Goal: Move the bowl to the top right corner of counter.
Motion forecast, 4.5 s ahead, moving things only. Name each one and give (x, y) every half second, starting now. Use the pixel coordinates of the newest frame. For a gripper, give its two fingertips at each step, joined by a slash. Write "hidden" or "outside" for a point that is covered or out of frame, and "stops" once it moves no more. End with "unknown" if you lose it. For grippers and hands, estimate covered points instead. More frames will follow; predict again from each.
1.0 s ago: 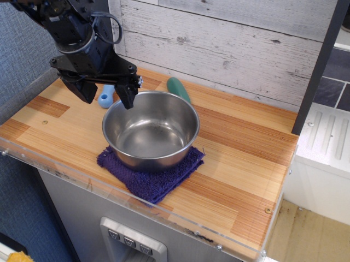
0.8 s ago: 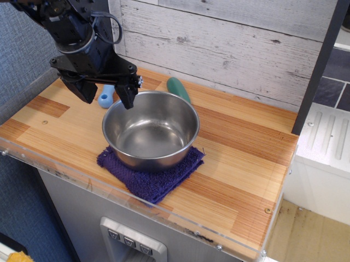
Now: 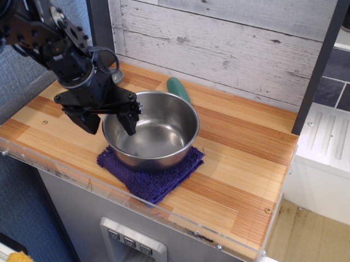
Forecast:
stainless steel bowl: (151, 131) (149, 132) (145, 133) (161, 125) (206, 112) (246, 124) (255, 118) (252, 115) (254, 118) (254, 118)
black robot gripper: (94, 134)/(132, 135) (98, 142)/(120, 143) (102, 141)/(112, 142) (117, 133)/(126, 134) (159, 117)/(167, 118) (199, 126)/(207, 128) (208, 127)/(220, 128) (195, 127)/(226, 131) (192, 119)/(231, 124) (185, 98)/(226, 103)

